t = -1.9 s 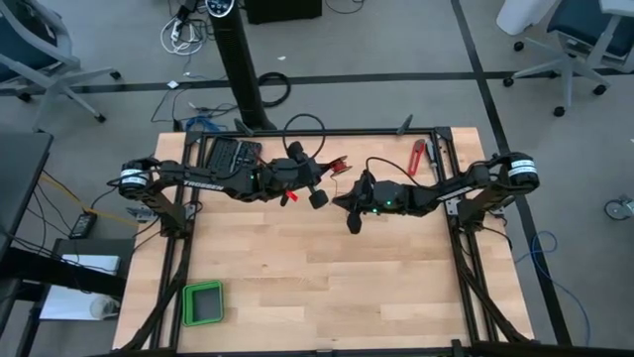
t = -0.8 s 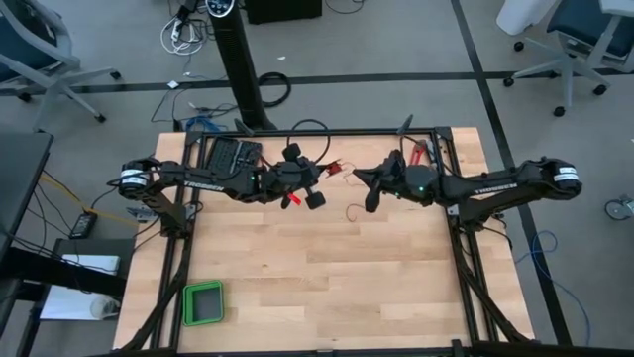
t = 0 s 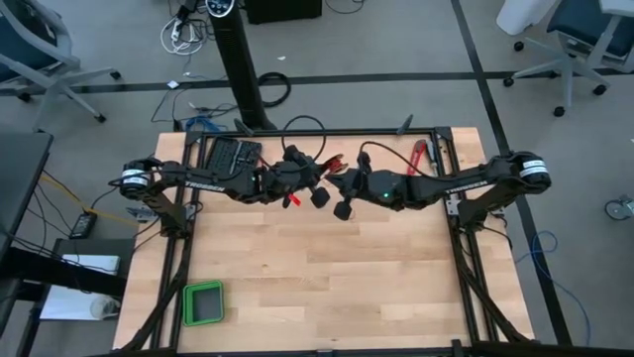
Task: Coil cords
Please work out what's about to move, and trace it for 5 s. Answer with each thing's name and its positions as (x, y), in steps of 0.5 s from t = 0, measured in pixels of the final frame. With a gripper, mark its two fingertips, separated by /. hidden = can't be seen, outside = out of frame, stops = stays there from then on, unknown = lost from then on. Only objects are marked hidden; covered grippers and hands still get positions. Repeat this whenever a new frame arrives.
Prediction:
thin red wire: (341, 195) (342, 199) (343, 200) (344, 199) (345, 199) (347, 199) (354, 193) (345, 193) (341, 196) (341, 200) (343, 202)
robot's left gripper: (328, 166)/(328, 166) (334, 169)/(334, 169) (338, 171)/(338, 171) (341, 171)/(341, 171) (343, 173)/(343, 173) (342, 176)/(342, 176) (331, 175)/(331, 175) (328, 170)/(328, 170) stops
robot's right gripper: (326, 178)/(326, 178) (335, 189)/(336, 187) (338, 196)/(341, 191) (336, 192)/(339, 186) (335, 187)/(337, 183) (345, 182)/(345, 182) (363, 167)/(363, 167) (344, 170)/(344, 170) (331, 180)/(332, 178) (335, 190)/(336, 188) (345, 191)/(347, 186)

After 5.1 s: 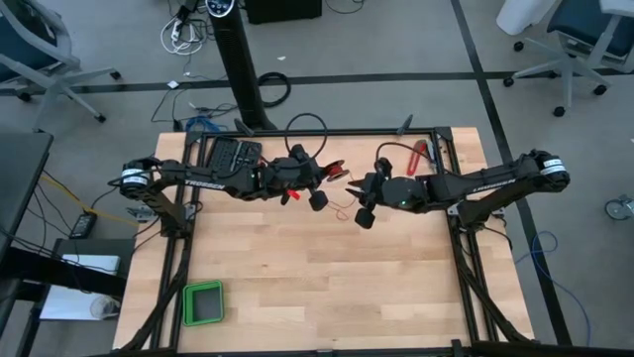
robot's right gripper: (347, 189)/(349, 184) (351, 185)/(353, 179) (348, 180)/(349, 180) (339, 176)/(339, 176) (328, 180)/(328, 180) (332, 180)/(332, 178) (334, 187)/(335, 182) (332, 186)/(332, 185) (324, 188)/(324, 188) (341, 189)/(342, 187) (343, 202)/(344, 199)

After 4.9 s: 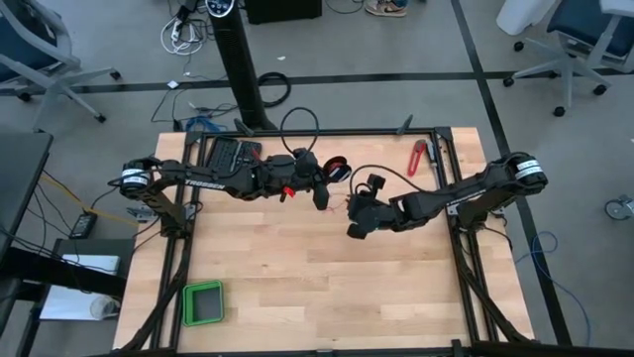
red wire spool: (337, 169) (337, 169) (338, 170) (338, 170) (338, 171) (338, 171) (338, 174) (328, 177) (334, 175) (340, 173) (353, 168)
thin red wire: (337, 201) (334, 199) (334, 199) (334, 200) (334, 200) (335, 201) (340, 199) (355, 182) (350, 186) (346, 190) (343, 194)
robot's left gripper: (341, 173)/(341, 173) (341, 173)/(341, 173) (342, 174)/(342, 174) (343, 175)/(343, 175) (343, 175)/(343, 175) (343, 175)/(343, 175) (343, 178)/(343, 178) (328, 176)/(328, 176) (319, 178)/(319, 179) (332, 176)/(332, 177) (350, 168)/(351, 168)
robot's right gripper: (347, 199)/(348, 195) (342, 200)/(344, 197) (341, 194)/(343, 188) (337, 193)/(339, 187) (337, 192)/(338, 187) (337, 191)/(337, 190) (351, 185)/(351, 185) (364, 171)/(364, 171) (357, 172)/(357, 172) (349, 177)/(349, 177) (345, 181)/(345, 181)

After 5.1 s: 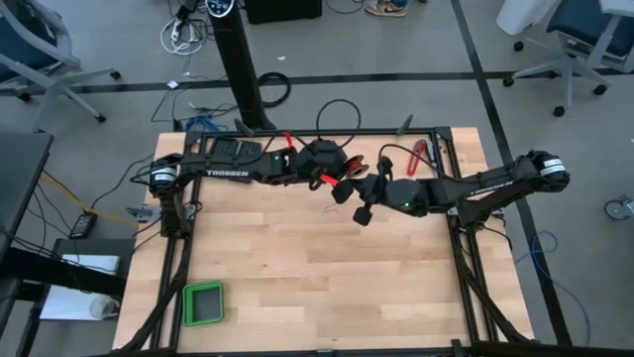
red wire spool: (356, 167) (358, 165) (358, 165) (360, 166) (360, 166) (360, 166) (357, 172) (340, 171) (339, 183) (341, 190) (344, 188)
thin red wire: (343, 194) (353, 190) (352, 190) (353, 190) (353, 191) (353, 191) (368, 182) (337, 185) (338, 205) (334, 205) (332, 196)
robot's left gripper: (352, 168)/(352, 168) (356, 170)/(356, 170) (354, 170)/(354, 171) (358, 169)/(358, 169) (358, 170)/(358, 170) (358, 170)/(358, 170) (355, 176)/(355, 176) (335, 169)/(335, 170) (334, 175)/(334, 175) (337, 188)/(337, 188) (338, 184)/(338, 185)
robot's right gripper: (346, 181)/(346, 181) (355, 192)/(357, 187) (356, 201)/(359, 194) (354, 200)/(357, 193) (354, 197)/(357, 191) (355, 192)/(355, 192) (369, 180)/(369, 180) (374, 174)/(374, 174) (360, 184)/(361, 183) (349, 188)/(351, 183) (349, 184)/(349, 184)

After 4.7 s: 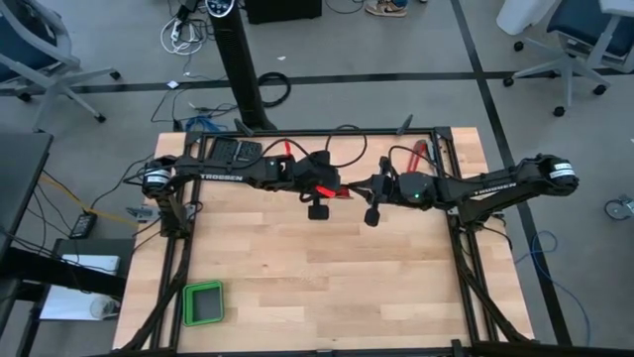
red wire spool: (342, 192) (346, 185) (350, 178) (352, 174) (351, 173) (350, 171) (350, 170) (353, 164) (350, 164) (349, 172) (348, 181)
thin red wire: (331, 200) (332, 193) (333, 186) (334, 181) (335, 181) (337, 180) (340, 178) (346, 177) (347, 177) (349, 182) (347, 190)
robot's left gripper: (338, 189)/(338, 189) (334, 173)/(335, 180) (324, 173)/(325, 187) (328, 182)/(332, 195) (332, 180)/(336, 189) (337, 180)/(337, 180) (345, 180)/(345, 180) (355, 178)/(355, 178) (360, 177)/(360, 177) (362, 178)/(366, 187) (346, 168)/(349, 179)
robot's right gripper: (348, 186)/(349, 184) (352, 183)/(352, 183) (360, 175)/(360, 175) (361, 170)/(361, 170) (360, 170)/(360, 170) (359, 169)/(359, 169) (357, 167)/(357, 167) (361, 163)/(361, 163) (357, 165)/(357, 165) (357, 170)/(357, 170) (359, 179)/(359, 179)

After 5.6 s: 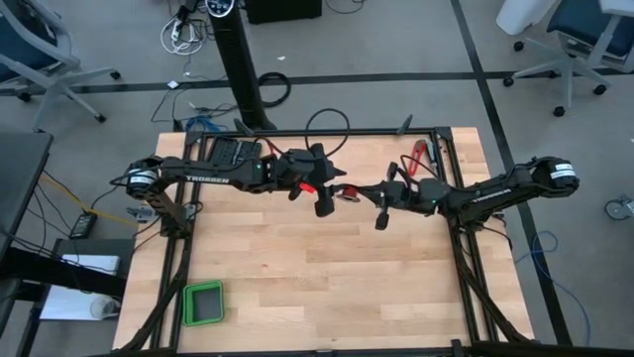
red wire spool: (348, 192) (348, 187) (347, 181) (347, 181) (348, 180) (343, 178) (335, 175) (338, 173) (344, 169) (350, 165) (356, 162)
thin red wire: (346, 199) (344, 197) (348, 198) (350, 196) (351, 195) (348, 192) (342, 188) (344, 179) (347, 178) (351, 176) (355, 175)
robot's left gripper: (345, 174)/(348, 186) (346, 182)/(346, 183) (342, 173)/(342, 173) (345, 170)/(345, 170) (345, 171)/(345, 171) (335, 177)/(335, 177) (329, 170)/(329, 170) (331, 168)/(331, 168) (338, 171)/(338, 171) (349, 162)/(349, 163) (348, 155)/(348, 155)
robot's right gripper: (356, 189)/(356, 189) (357, 187)/(357, 185) (356, 192)/(358, 186) (346, 201)/(347, 195) (344, 199)/(344, 199) (358, 183)/(358, 183) (348, 180)/(348, 180) (345, 180)/(346, 176) (339, 183)/(340, 178) (337, 190)/(338, 185) (339, 200)/(339, 195)

